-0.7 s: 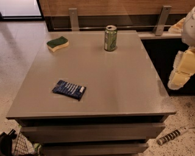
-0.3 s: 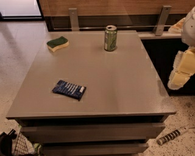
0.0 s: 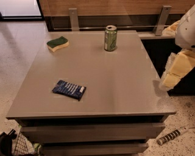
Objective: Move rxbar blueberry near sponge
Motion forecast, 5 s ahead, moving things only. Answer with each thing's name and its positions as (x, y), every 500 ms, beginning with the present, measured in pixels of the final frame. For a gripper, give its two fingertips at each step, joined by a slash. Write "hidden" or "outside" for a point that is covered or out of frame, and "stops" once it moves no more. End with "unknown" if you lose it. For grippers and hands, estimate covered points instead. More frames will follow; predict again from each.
robot gripper: (162, 88)/(163, 33) (139, 90)/(146, 36) (122, 90)/(135, 38) (111, 89)/(128, 38) (108, 87)/(125, 36) (95, 91)/(113, 42) (83, 95)/(102, 48) (73, 100)/(92, 55) (68, 105)/(86, 63) (64, 110)/(81, 70) (62, 113)/(78, 74)

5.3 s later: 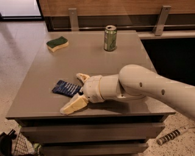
blue rxbar snack bar: (69, 90) (68, 90) (68, 88) (69, 80) (69, 64) (69, 48) (70, 42) (71, 40) (73, 39) (70, 40) (72, 46)
robot gripper: (62, 112)/(77, 75) (61, 100)/(69, 82) (63, 92)/(68, 80) (64, 84)/(69, 72) (64, 67)/(69, 57) (64, 51)/(69, 42) (65, 44)/(69, 36) (67, 42)/(71, 35) (68, 40)/(72, 34) (65, 41)/(70, 35) (64, 42)/(70, 35)

